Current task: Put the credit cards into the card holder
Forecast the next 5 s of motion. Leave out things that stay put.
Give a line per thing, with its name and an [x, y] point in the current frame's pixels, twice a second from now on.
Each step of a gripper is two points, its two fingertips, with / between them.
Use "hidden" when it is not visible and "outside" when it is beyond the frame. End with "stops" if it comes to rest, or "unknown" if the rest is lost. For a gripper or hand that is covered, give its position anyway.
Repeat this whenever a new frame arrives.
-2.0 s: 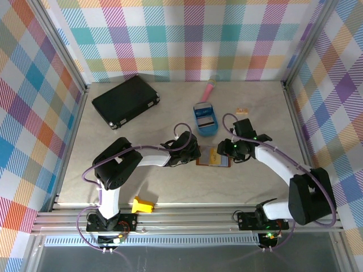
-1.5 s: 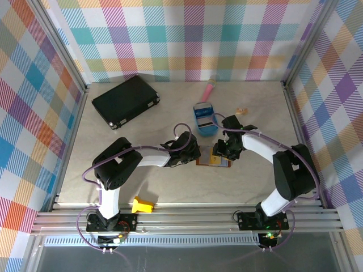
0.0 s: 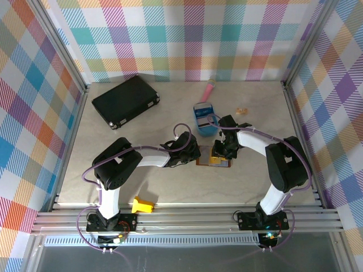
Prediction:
gold credit card: [214, 156] [214, 156] [214, 156] [214, 156] [212, 156] [210, 156] [206, 156] stops
robot's right gripper: [215, 157]/[221, 158] [215, 157]/[221, 157] [215, 156]/[222, 157] [215, 156]/[221, 157] [213, 156]/[219, 157] [210, 155]/[216, 155] [208, 154]/[212, 155] [208, 155]/[212, 156] [215, 151]/[225, 152] [214, 154]/[226, 154] [214, 154]/[225, 155]

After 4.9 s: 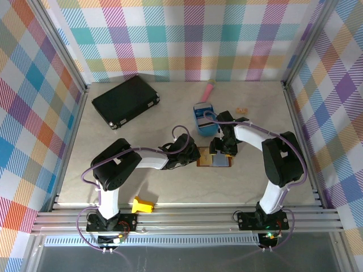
robot's left gripper: [198, 155]/[198, 155] [198, 155]/[198, 155] [198, 155]/[198, 155] [198, 156]/[198, 156] [196, 159]/[196, 159] [195, 160]/[196, 159] [195, 158]/[195, 158] [212, 160]/[212, 160] [204, 162]/[204, 162] [194, 166]/[195, 165] [192, 166]/[193, 166]
robot's right gripper: [214, 154]/[226, 155] [209, 154]/[219, 156] [204, 152]/[212, 154] [201, 151]/[209, 154] [201, 151]/[209, 154] [201, 151]/[209, 154] [201, 151]/[209, 154] [201, 151]/[209, 154] [209, 150]/[220, 152] [207, 154]/[220, 153] [207, 156]/[221, 155]

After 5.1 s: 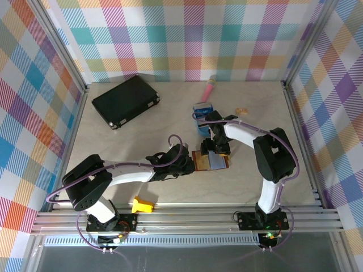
robot's left gripper: [192, 166]/[193, 166] [192, 167]/[193, 167] [201, 162]/[201, 162] [203, 162]/[204, 162] [204, 162]/[204, 162] [202, 163]/[203, 163] [202, 163]/[203, 163] [194, 163]/[197, 163] [181, 169]/[183, 169] [173, 167]/[174, 167] [171, 160]/[176, 160]
robot's right gripper: [206, 156]/[220, 155] [201, 156]/[213, 157] [198, 156]/[209, 157] [198, 156]/[207, 158] [199, 155]/[210, 157] [202, 150]/[214, 152] [199, 154]/[208, 156] [193, 153]/[201, 156] [190, 155]/[199, 159] [187, 152]/[196, 157] [200, 126]/[210, 127]

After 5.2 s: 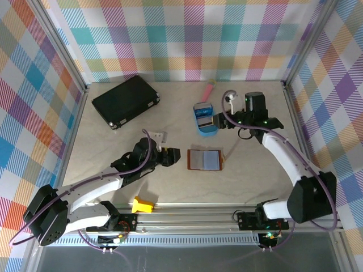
pink toy microphone: [208, 90] [208, 90] [208, 90] [208, 90] [208, 90] [206, 90] [203, 90] stops
robot's left gripper: [170, 149]/[179, 151] [173, 134]/[186, 146] [175, 132]/[186, 145] [175, 131]/[186, 144] [176, 131]/[186, 144] [176, 130]/[186, 144] [176, 130]/[187, 144] [177, 130]/[187, 144] [178, 131]/[189, 146] stops
robot's right gripper: [213, 119]/[223, 114] [208, 116]/[211, 102] [207, 117]/[206, 103] [204, 114]/[202, 100] [204, 111]/[203, 99] [204, 108]/[203, 101] [204, 106]/[203, 102] [204, 106]/[204, 104] [209, 105]/[209, 97] [204, 115]/[204, 101] [202, 113]/[201, 99]

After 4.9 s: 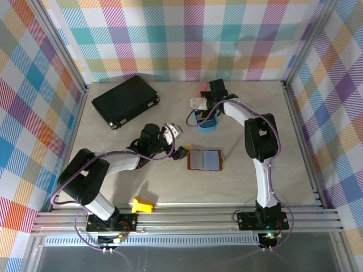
blue credit card: hidden hidden hidden hidden [202, 109] [202, 109] [206, 113] [211, 119] [209, 119] [206, 118] [206, 118]
robot's left gripper: [179, 132]/[189, 147] [179, 134]/[189, 149] [181, 136]/[190, 152] [182, 138]/[192, 153] [183, 138]/[192, 154] [183, 138]/[192, 154] [182, 135]/[192, 151] [179, 121]/[191, 124] [196, 127]/[201, 124] [199, 124]/[200, 122] [199, 124]/[199, 124]
robot's right gripper: [203, 113]/[201, 99] [202, 111]/[200, 100] [201, 106]/[200, 99] [202, 104]/[201, 100] [202, 103]/[202, 101] [202, 104]/[202, 103] [208, 98]/[208, 98] [219, 109]/[219, 109] [212, 114]/[212, 114] [208, 115]/[208, 115] [211, 112]/[211, 116]

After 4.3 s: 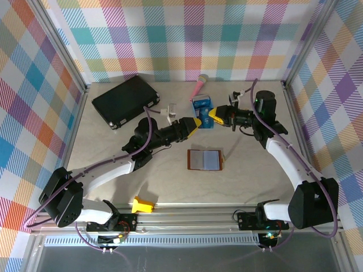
blue credit card: [206, 118] [206, 118] [205, 118] [205, 119] [206, 121] [206, 127] [208, 139] [209, 150] [209, 157] stops
robot's left gripper: [199, 125]/[201, 122] [199, 124]/[199, 124] [198, 124]/[198, 124] [199, 123]/[199, 123] [199, 124]/[200, 124] [183, 137]/[191, 133] [188, 155]/[194, 152] [191, 154]/[192, 154] [190, 156]/[190, 156] stops
robot's right gripper: [209, 114]/[209, 114] [208, 113]/[208, 115] [215, 118]/[216, 122] [214, 120]/[214, 122] [210, 122]/[210, 122] [215, 135]/[215, 135] [215, 159]/[215, 159] [214, 159]/[214, 159] [213, 160]/[213, 160] [212, 162]/[212, 162] [210, 163]/[210, 163]

